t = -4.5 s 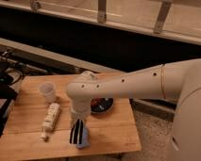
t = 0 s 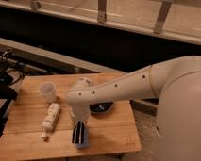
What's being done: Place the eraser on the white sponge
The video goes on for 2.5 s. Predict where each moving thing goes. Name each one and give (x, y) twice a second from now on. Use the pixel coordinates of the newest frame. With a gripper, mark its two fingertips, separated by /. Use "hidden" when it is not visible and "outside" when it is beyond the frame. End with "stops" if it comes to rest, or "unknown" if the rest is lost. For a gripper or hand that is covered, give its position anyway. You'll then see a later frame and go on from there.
robot's right gripper: (78, 126)/(81, 125) (79, 125)/(82, 125) (79, 125)/(82, 124) (77, 127)/(83, 125) (75, 132)/(82, 130) (69, 133)/(89, 127)

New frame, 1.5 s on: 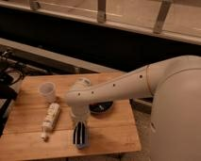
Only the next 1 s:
robot's right gripper: (77, 127)/(83, 125) (75, 132)/(82, 130) (69, 133)/(89, 127)

